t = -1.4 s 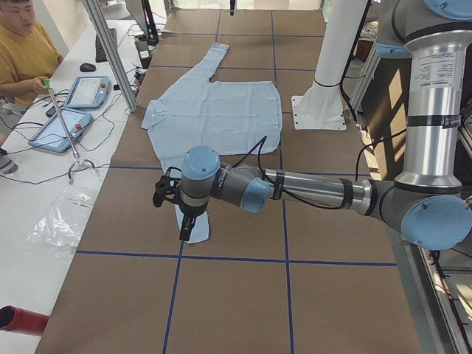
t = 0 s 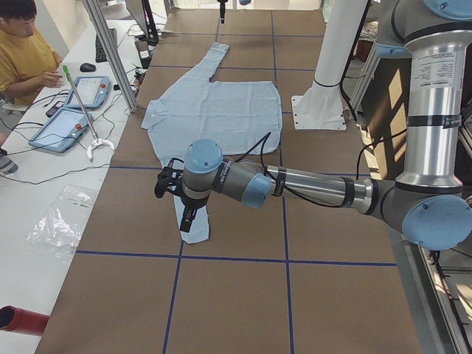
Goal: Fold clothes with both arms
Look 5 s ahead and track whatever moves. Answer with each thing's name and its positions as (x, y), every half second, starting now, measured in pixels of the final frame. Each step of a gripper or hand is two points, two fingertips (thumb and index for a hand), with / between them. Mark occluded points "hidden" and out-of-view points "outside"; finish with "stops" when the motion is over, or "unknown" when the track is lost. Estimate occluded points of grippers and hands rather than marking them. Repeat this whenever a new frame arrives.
robot's left gripper: (186, 228)/(195, 203) (188, 222)/(196, 198) (189, 220)/(194, 194) stops
robot's right gripper: (223, 23)/(223, 18) (216, 35)/(216, 29) (217, 41)/(216, 35) (217, 44)/(216, 38) (216, 45)/(216, 40) (216, 44)/(216, 43) (214, 43)/(214, 43) (213, 42)/(213, 42) (212, 63)/(212, 63) (197, 92)/(197, 92) (199, 109)/(199, 109)

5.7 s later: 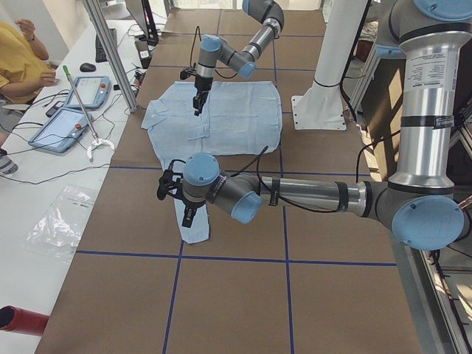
light blue shirt: (209, 128) (209, 128) (209, 128) (209, 128) (209, 128) (209, 128) (209, 128) (209, 127) (211, 124) (212, 122) (213, 119)
hand on the left: (21, 27)/(16, 21) (21, 28)/(18, 22) (25, 29)/(22, 23) (31, 24)/(28, 17) (24, 18)/(23, 9) (8, 10)/(9, 1) (4, 15)/(4, 7) (2, 21)/(0, 16) outside outside outside
hand on the right: (54, 72)/(56, 77) (54, 72)/(57, 77) (45, 67)/(49, 71) (24, 55)/(30, 58) (21, 55)/(28, 57) (32, 63)/(39, 67) (39, 69)/(46, 74) (46, 74)/(52, 81) stops
robot's left gripper: (188, 221)/(195, 197) (177, 232)/(183, 208) (175, 241)/(180, 220) (184, 243)/(186, 226) (187, 245)/(189, 231) (189, 246)/(191, 233) (189, 245)/(191, 235) (185, 224)/(185, 224) (184, 161)/(184, 161) (197, 105)/(197, 105) (208, 88)/(208, 88)
robot's right gripper: (197, 115)/(199, 113) (192, 112)/(199, 107) (195, 100)/(202, 97) (197, 99)/(204, 95) (198, 98)/(205, 94) (198, 98)/(205, 94) (198, 98)/(205, 94) (197, 95)/(204, 92) (198, 79)/(205, 76) (200, 67)/(206, 63) (202, 57)/(207, 52)

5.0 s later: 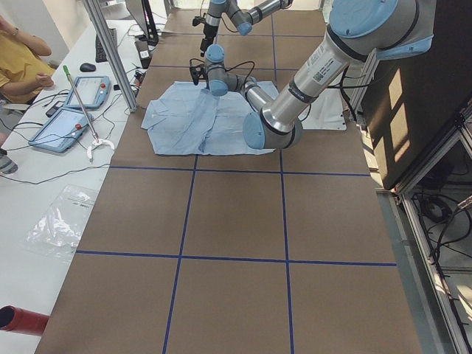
hand on the left: outside outside outside outside outside outside outside outside (21, 20)/(17, 12) (16, 14)/(13, 6) (10, 9)/(9, 0)
robot's left gripper: (208, 88)/(208, 88) (213, 89)/(212, 83) (216, 97)/(213, 84) (216, 114)/(215, 101) (215, 119)/(214, 106) (215, 120)/(214, 107) (215, 121)/(214, 109) (217, 125)/(215, 112) (235, 136)/(232, 124) (263, 142)/(259, 130) (277, 150)/(273, 139)
robot's right gripper: (202, 57)/(207, 52) (203, 56)/(209, 51) (214, 67)/(220, 63) (249, 83)/(255, 77) (267, 89)/(271, 82) (267, 88)/(272, 81) (268, 85)/(269, 84) (269, 81)/(269, 81) (276, 80)/(276, 80) stops

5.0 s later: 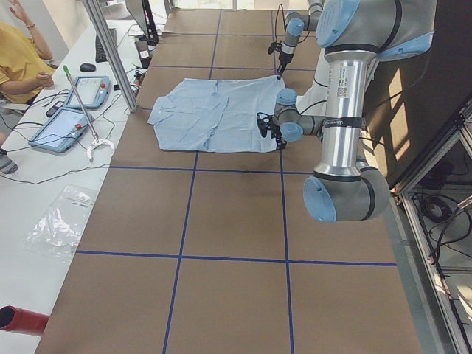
light blue shirt: (220, 115) (220, 115) (220, 115) (221, 114) (220, 113) (212, 114) (203, 116) (200, 116) stops
hand on the left: (10, 9)/(9, 0) (7, 13)/(5, 6) (3, 17)/(2, 11) (1, 20)/(0, 15) stops
robot's left gripper: (277, 150)/(273, 139) (278, 152)/(274, 142) (277, 151)/(275, 145) (277, 144)/(277, 144) (284, 131)/(284, 131) (264, 117)/(264, 117) (228, 109)/(228, 109) (199, 115)/(199, 115) (179, 126)/(179, 126) (169, 135)/(169, 135) (166, 139)/(166, 139)
robot's right gripper: (278, 79)/(278, 79) (278, 79)/(278, 79) (278, 79)/(278, 79) (279, 78)/(279, 78) (280, 70)/(280, 70) (268, 64)/(268, 64) (247, 54)/(247, 54) (227, 54)/(227, 54) (208, 62)/(208, 62) (194, 70)/(194, 70) (190, 72)/(190, 72)

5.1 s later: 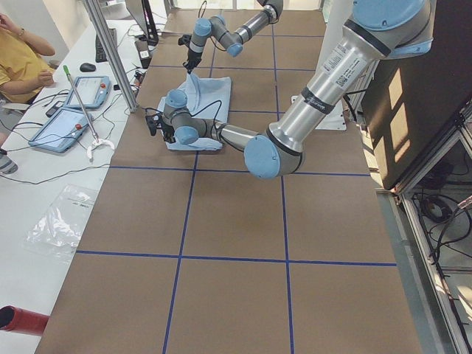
light blue shirt: (197, 115) (197, 115) (196, 115) (196, 115) (196, 115) (196, 115) (197, 114) (199, 113) (201, 111) (222, 103) (243, 95)
robot's left gripper: (166, 140)/(166, 140) (165, 142)/(165, 142) (167, 142)/(167, 142) (167, 141)/(165, 136) (168, 142)/(166, 134) (165, 145)/(163, 136) (163, 145)/(162, 137) (163, 147)/(162, 138) (164, 145)/(162, 136) (170, 137)/(169, 128) (194, 126)/(192, 117)
robot's right gripper: (189, 73)/(189, 73) (189, 75)/(189, 75) (188, 77)/(191, 75) (197, 71)/(203, 68) (221, 71)/(228, 68) (226, 77)/(233, 73) (227, 80)/(232, 77) (229, 80)/(229, 80) (238, 73)/(238, 73) (274, 68)/(274, 68) (301, 65)/(301, 65)

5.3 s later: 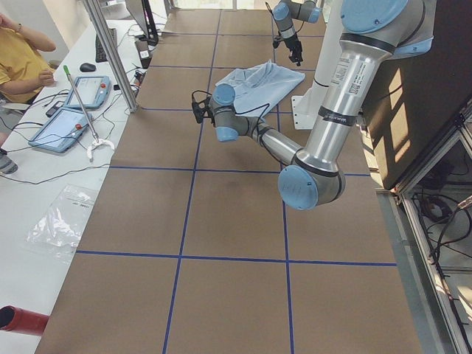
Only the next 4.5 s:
light blue shirt: (254, 91) (254, 91) (254, 91) (254, 91) (252, 93) (250, 96) (235, 102) (220, 109) stops
hand on the left: (2, 19)/(0, 15) (2, 19)/(0, 14) (2, 18)/(0, 14) (2, 18)/(0, 13) (3, 18)/(0, 14) (4, 18)/(0, 15) (4, 16)/(0, 12) (4, 14)/(0, 9) (7, 11)/(3, 5) (10, 9)/(5, 2)
robot's left gripper: (212, 123)/(209, 113) (237, 127)/(232, 117) (251, 128)/(246, 119) (254, 127)/(249, 118) (250, 124)/(248, 121) (232, 122)/(232, 122) (191, 123)/(191, 123) (168, 124)/(168, 124) (171, 127)/(170, 117) (182, 144)/(183, 134)
robot's right gripper: (299, 66)/(301, 62) (267, 62)/(274, 56) (241, 63)/(248, 58) (238, 63)/(246, 58) (238, 63)/(246, 58) (238, 63)/(245, 58) (238, 63)/(245, 58) (236, 63)/(243, 59) (232, 71)/(239, 66) (242, 88)/(245, 80)

